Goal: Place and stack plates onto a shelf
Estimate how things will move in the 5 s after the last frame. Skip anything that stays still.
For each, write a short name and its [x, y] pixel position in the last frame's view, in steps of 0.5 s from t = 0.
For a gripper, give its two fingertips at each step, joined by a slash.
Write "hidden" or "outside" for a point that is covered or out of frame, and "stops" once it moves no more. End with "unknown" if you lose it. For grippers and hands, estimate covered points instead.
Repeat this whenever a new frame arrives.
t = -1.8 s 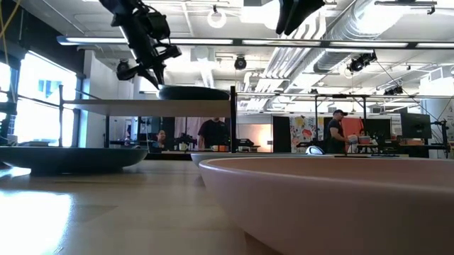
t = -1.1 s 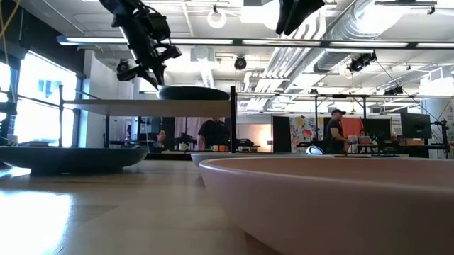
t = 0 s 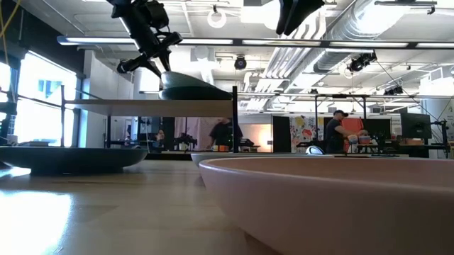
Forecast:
robot's left gripper: [166, 80]/[171, 77] [164, 86]/[169, 84] [163, 89]/[168, 87] [163, 70]/[168, 67] [140, 52]/[144, 48] [114, 44]/[117, 38] [74, 86]/[76, 80] [64, 126]/[66, 122] [62, 133]/[62, 130] [59, 155]/[59, 155] [60, 153]/[60, 152]
robot's right gripper: [284, 34]/[278, 34] [284, 34]/[278, 34] [284, 34]/[278, 34] [285, 35]/[280, 34] [289, 35]/[284, 36] [300, 28]/[296, 34] [299, 26]/[298, 34] [298, 22]/[298, 31] [296, 19]/[296, 27] stops

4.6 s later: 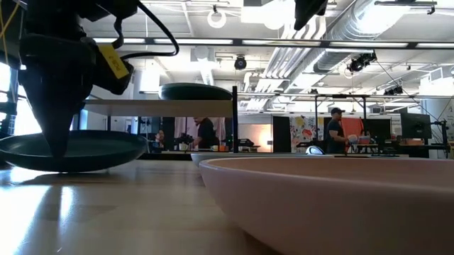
dark green plate: [71, 151] [72, 159] [72, 159] [64, 159] [60, 151] [64, 118] [75, 72] [98, 47] [131, 41] [157, 36] [167, 35]
robot's left gripper: [60, 157]/[60, 156] [61, 148]/[61, 148] [63, 148]/[62, 148] [52, 164]/[50, 166] [60, 157]/[60, 157] [59, 104]/[58, 104] [43, 50]/[43, 50] [51, 31]/[51, 31] [83, 37]/[83, 37] [116, 37]/[116, 37] [129, 39]/[129, 39]
robot's right gripper: [296, 19]/[296, 28] [296, 19]/[296, 28] [296, 18]/[295, 27] [295, 22]/[295, 31] [293, 21]/[294, 30] [285, 16]/[286, 25] [269, 21]/[276, 35] [236, 16]/[248, 32] [214, 16]/[227, 33] [212, 25]/[225, 39] [213, 29]/[226, 42]

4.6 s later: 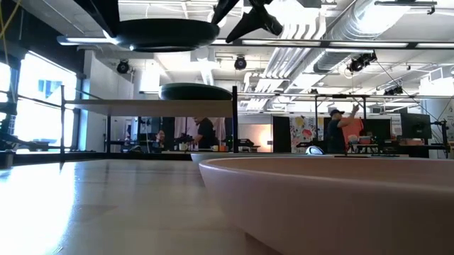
dark green plate: [162, 35] [168, 34] [174, 33] [177, 35] [179, 37] [182, 38] [186, 35] [192, 35] [191, 35] [193, 42] [198, 51]
robot's left gripper: [118, 38]/[118, 38] [131, 39]/[131, 39] [139, 37]/[137, 37] [138, 39]/[134, 40] [137, 43]/[129, 44] [147, 37]/[146, 37] [152, 35]/[152, 35] [165, 29]/[165, 29] [169, 28]/[169, 28] [170, 32]/[169, 32] [171, 40]/[168, 39]
robot's right gripper: [212, 26]/[225, 40] [216, 32]/[227, 43] [222, 38]/[222, 39] [222, 38]/[222, 38] [222, 38]/[222, 38] [225, 41]/[225, 41] [226, 41]/[226, 41] [224, 39]/[230, 44] [233, 48]/[235, 49] stops

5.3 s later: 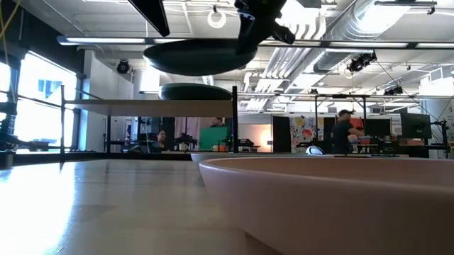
dark green plate: [200, 57] [201, 50] [201, 42] [205, 40] [210, 39] [205, 59] [199, 73] [197, 79] [197, 83] [197, 86] [197, 89]
robot's left gripper: [167, 39]/[164, 35] [172, 29]/[171, 28] [173, 20]/[174, 22] [161, 20]/[163, 21] [157, 27]/[160, 28] [151, 32]/[153, 33] stops
robot's right gripper: [237, 54]/[237, 54] [240, 65]/[240, 65] [228, 53]/[228, 53] [237, 38]/[237, 38] [234, 40]/[234, 40] [230, 69]/[230, 69] [223, 82]/[223, 82] [223, 82]/[223, 82] [223, 82]/[225, 84] [227, 85]/[230, 87] [230, 87]/[234, 89]

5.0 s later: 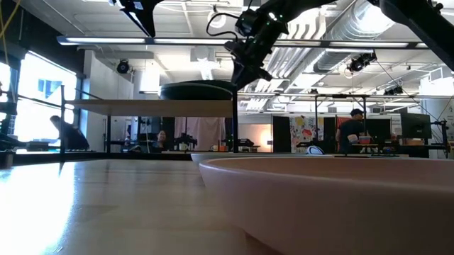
robot's left gripper: [151, 35]/[153, 36] [151, 35]/[153, 36] [153, 42]/[155, 41] [126, 66]/[129, 64] [68, 67]/[64, 64] outside outside outside outside stops
robot's right gripper: [230, 87]/[234, 89] [227, 86]/[230, 89] [235, 67]/[237, 71] [262, 52]/[263, 56] [255, 30]/[257, 36] outside outside [334, 55]/[323, 64] [347, 138]/[338, 139] [349, 157]/[340, 158] [347, 174]/[338, 173]

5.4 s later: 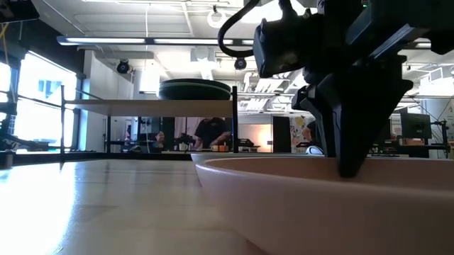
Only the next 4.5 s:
pink plate: [362, 207] [371, 194] [346, 140] [300, 70] [259, 47] [248, 49] [246, 59] [242, 62] [228, 55] [226, 54]
robot's left gripper: outside outside [17, 42]/[6, 29] [83, 63]/[83, 55] [131, 80]/[135, 75] [155, 61]/[158, 57] [176, 57]/[181, 52] [187, 55]/[193, 48] [186, 59]/[192, 52] [188, 56]/[190, 55]
robot's right gripper: [347, 177]/[340, 176] [347, 164]/[347, 164] [312, 90]/[312, 90] [275, 39]/[275, 39] [260, 29]/[260, 29] [261, 34]/[261, 34] [263, 43]/[263, 43] [259, 47]/[259, 47] [249, 43]/[249, 43] [249, 44]/[249, 44]

